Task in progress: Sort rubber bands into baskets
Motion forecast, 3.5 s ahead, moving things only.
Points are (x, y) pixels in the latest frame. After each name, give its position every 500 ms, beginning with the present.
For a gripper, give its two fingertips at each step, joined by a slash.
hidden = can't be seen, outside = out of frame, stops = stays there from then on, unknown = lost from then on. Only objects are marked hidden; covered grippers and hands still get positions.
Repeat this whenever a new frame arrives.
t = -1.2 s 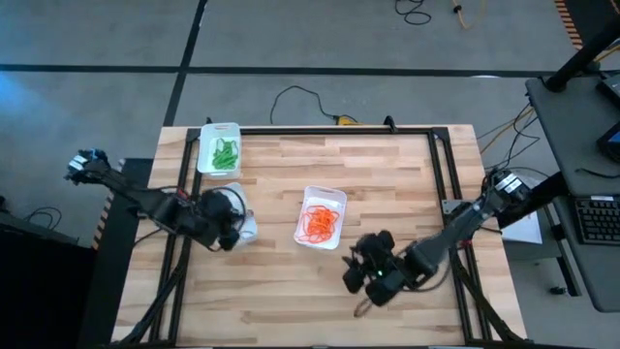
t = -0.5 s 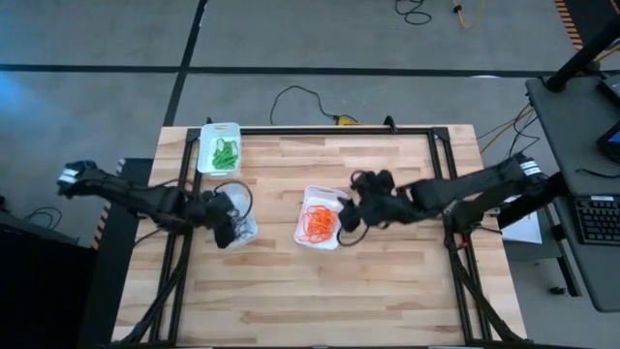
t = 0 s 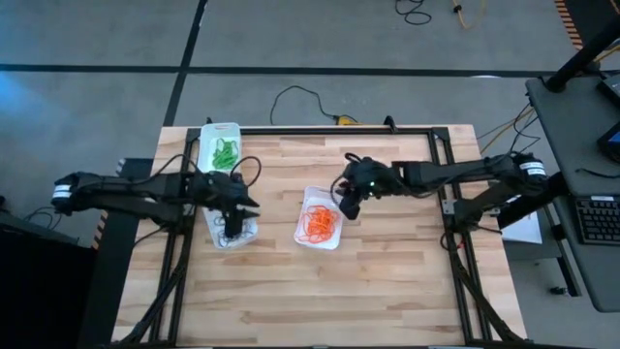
robot's left gripper: (259, 208)/(259, 216) (267, 184)/(269, 190) (264, 184)/(266, 190) (248, 186)/(249, 191) (247, 191)/(248, 197) (250, 194)/(251, 200) stops
robot's right gripper: (336, 193)/(339, 188) (352, 188)/(352, 188) (381, 206)/(381, 206) (396, 222)/(396, 222) (388, 223)/(388, 223) stops

